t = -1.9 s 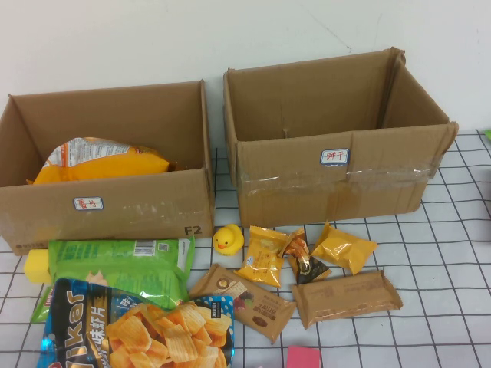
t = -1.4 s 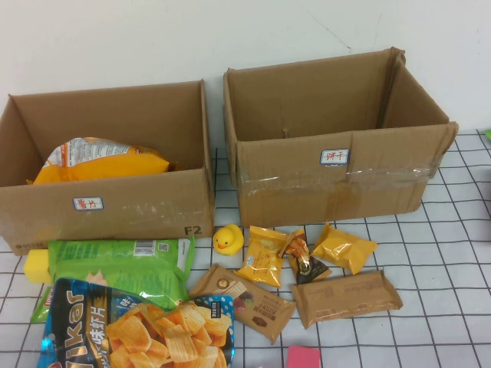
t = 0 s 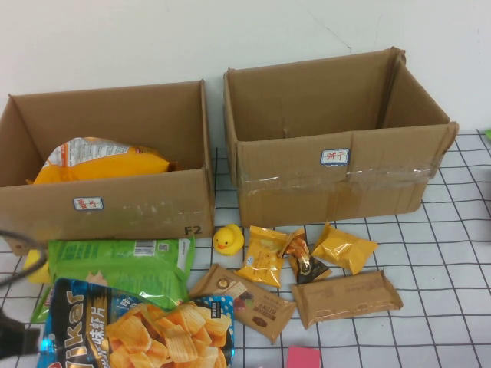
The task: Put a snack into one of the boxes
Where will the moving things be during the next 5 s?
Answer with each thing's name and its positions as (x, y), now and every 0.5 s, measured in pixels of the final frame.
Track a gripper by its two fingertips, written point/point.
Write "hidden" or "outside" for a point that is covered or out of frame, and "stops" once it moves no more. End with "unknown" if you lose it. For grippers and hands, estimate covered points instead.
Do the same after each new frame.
blue Vikar shrimp chip bag: (137, 336) (146, 338) (154, 340) (173, 344) (199, 351) (205, 333) (205, 341) stops
pink block: (304, 361) (304, 361) (304, 361) (308, 362) (315, 362) (325, 366) stops
robot's left gripper: (6, 332)/(17, 332) (29, 334)/(82, 327) (43, 337)/(92, 327) (88, 336)/(129, 328) (122, 332)/(123, 332) (143, 300)/(143, 300) (146, 227)/(146, 227) (146, 335)/(146, 335) outside (191, 349)/outside (201, 358)/outside

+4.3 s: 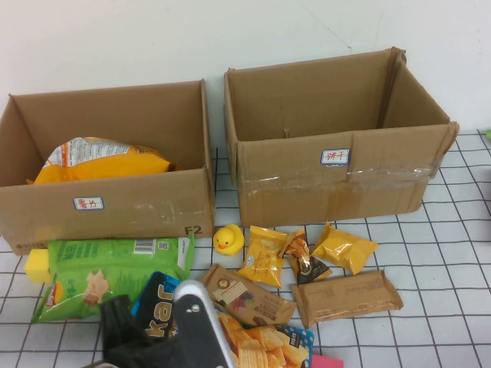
blue Vikar shrimp chip bag: (205, 344) (205, 344) (205, 344) (212, 336) (222, 325) (229, 307) (222, 274) (150, 138) (107, 97) (89, 100) (86, 133)
plain yellow snack packet: (344, 248) (344, 248) (344, 248) (344, 248) (349, 243) (360, 237) stops
printed yellow snack packet: (263, 256) (263, 256) (263, 256) (264, 253) (267, 245) (266, 241) stops
black and orange snack packet: (304, 258) (304, 258) (304, 258) (304, 258) (306, 243) (321, 228) (325, 225) stops
brown biscuit pack with berry picture: (245, 298) (245, 298) (245, 298) (245, 292) (247, 281) (246, 279) (242, 281) stops
plain brown biscuit pack: (347, 297) (347, 297) (347, 297) (347, 297) (349, 288) (345, 276) stops
pink block: (327, 366) (327, 366) (327, 366) (327, 366) (332, 358) (333, 361) stops
robot's left gripper: (175, 362)/(177, 366) (198, 344)/outside outside (225, 342)/outside (227, 307)/(236, 363) (237, 289)/(249, 322) (228, 271)/(237, 282) (140, 131)/(157, 136) (66, 57)/(79, 54) (43, 63)/(93, 52) outside

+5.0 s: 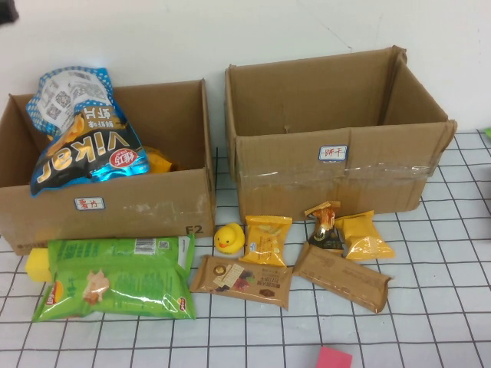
blue Vikar shrimp chip bag: (86, 133) (86, 133) (86, 133) (86, 133) (71, 143) (41, 157) (34, 159) stops
robot's left gripper: outside outside outside (63, 101)/(64, 101) (79, 97)/(79, 97) (46, 134)/(46, 134) (18, 72)/(18, 71) outside outside outside outside
robot's right gripper: outside outside outside outside outside outside outside outside outside outside (489, 262)/(489, 262)

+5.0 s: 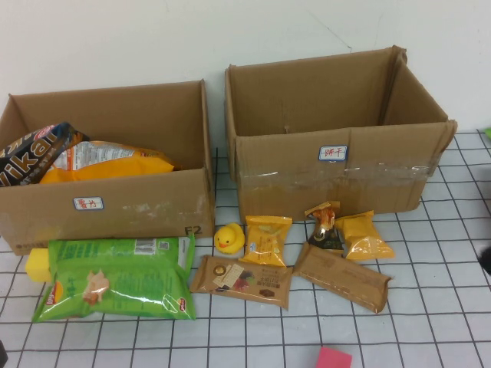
plain yellow snack packet: (363, 236) (363, 236) (363, 236) (367, 226) (380, 171) (393, 116) (389, 51) hidden hidden hidden hidden
robot's left gripper: outside (1, 351)/(1, 351) (4, 351)/(4, 351) (5, 353)/(5, 353) (6, 354)/(6, 354) (8, 351)/(8, 351) (1, 341)/(1, 341) (9, 353)/(9, 353) (16, 364)/(16, 364) stops
robot's right gripper: (489, 262)/(489, 262) (412, 222)/(421, 215) (345, 237)/(388, 226) (338, 244)/(380, 235) (353, 252)/(376, 247) (387, 185)/(414, 176) (381, 50)/(411, 41) (332, 68)/(367, 60) (398, 23)/(399, 23) outside outside

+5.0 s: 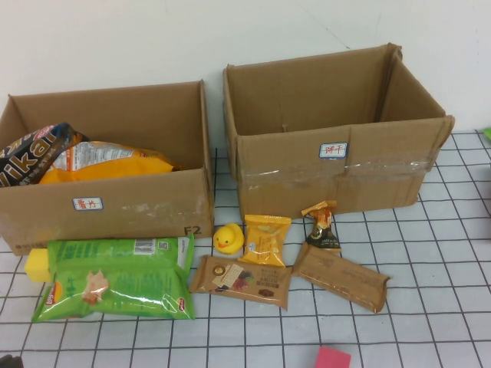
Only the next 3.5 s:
robot's left gripper: (15, 364)/(16, 365) (16, 364)/(16, 365) (15, 364)/(16, 365) (15, 364)/(16, 365) (15, 364)/(16, 365) outside outside outside

